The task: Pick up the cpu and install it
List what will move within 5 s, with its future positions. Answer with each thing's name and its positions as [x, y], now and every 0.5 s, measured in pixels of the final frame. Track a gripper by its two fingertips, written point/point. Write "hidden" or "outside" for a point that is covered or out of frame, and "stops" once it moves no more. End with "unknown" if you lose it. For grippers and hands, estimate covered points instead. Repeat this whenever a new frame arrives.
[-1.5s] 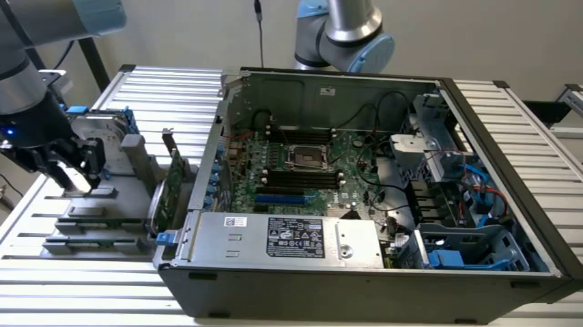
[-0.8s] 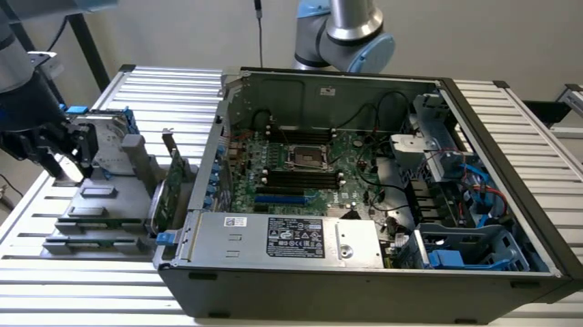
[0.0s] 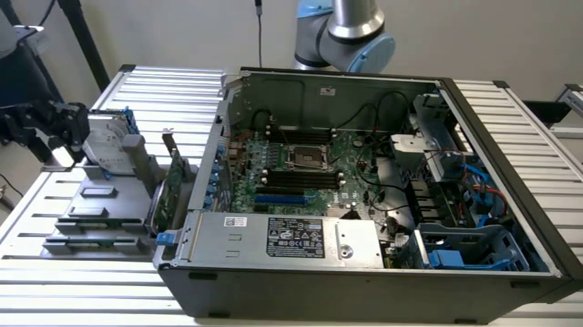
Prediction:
silver square CPU: [63, 157] [61, 146] [59, 135] [56, 124] [64, 114] [72, 104] [82, 98] [93, 99] [102, 99] [111, 100] [121, 101]
gripper: [80, 160]/[50, 159] [76, 149]/[44, 149] [73, 138]/[40, 137] [77, 126]/[43, 125] [83, 113]/[47, 112] [90, 102]/[54, 100] [103, 99]/[66, 98] [114, 99]/[78, 98] [124, 99]/[88, 98] [133, 99]/[97, 98] [143, 99]/[107, 98]

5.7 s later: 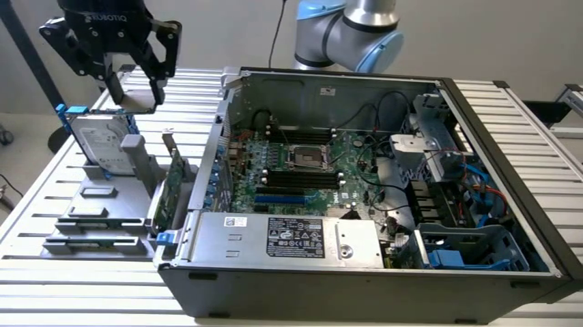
silver square CPU: [138, 101] [154, 102] [171, 102] [189, 101] [207, 100] [225, 99] [242, 99] [260, 100] [273, 101] [285, 103] [293, 104]
gripper: [161, 99]/[125, 98] [175, 99]/[139, 99] [192, 99]/[157, 99] [209, 99]/[175, 99] [227, 98]/[193, 98] [244, 97]/[211, 97] [260, 97]/[228, 97] [276, 99]/[245, 98] [289, 101]/[259, 100] [300, 103]/[271, 103] [309, 105]/[281, 104]

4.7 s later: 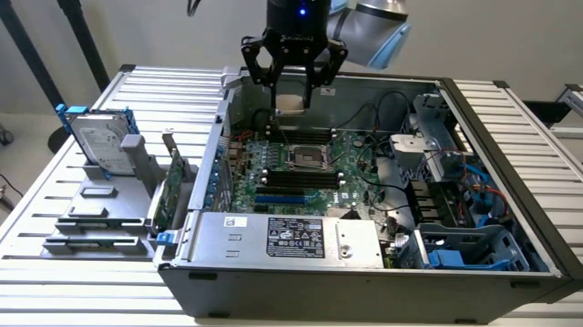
silver square CPU: [290, 104] [295, 104] [298, 105] [299, 106] [301, 108] [303, 111] [306, 114] [308, 117] stops
gripper: [305, 104]/[276, 104] [310, 105]/[283, 105] [312, 106]/[285, 106] [313, 106]/[287, 106] [314, 109]/[289, 108] [316, 112]/[291, 112] [319, 116]/[295, 116] [321, 120]/[297, 119] stops

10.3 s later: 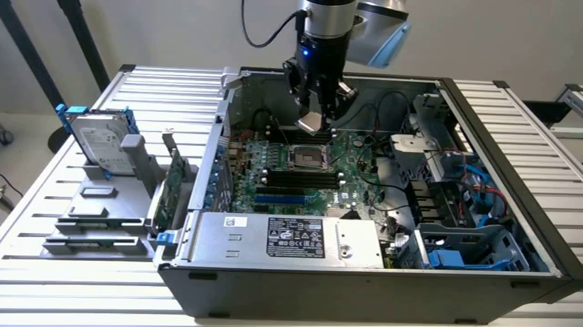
silver square CPU: [311, 123] [311, 124] [311, 125] [310, 127] [310, 129] [309, 130] [309, 132] [309, 133] [309, 134] stops
gripper: [324, 129]/[306, 118] [324, 130]/[307, 118] [323, 132]/[308, 119] [322, 134]/[308, 121] [320, 136]/[308, 122] [318, 138]/[308, 123] [317, 140]/[309, 125] [315, 142]/[309, 126] [314, 143]/[310, 128] stops

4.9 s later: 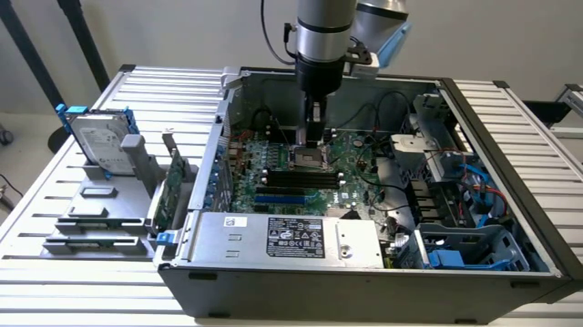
silver square CPU: [309, 137] [309, 140] [309, 144] [309, 147] [309, 149] stops
gripper: [312, 147]/[312, 131] [312, 150]/[311, 135] [311, 154]/[311, 138] [311, 157]/[310, 142] [311, 159]/[310, 144] stops

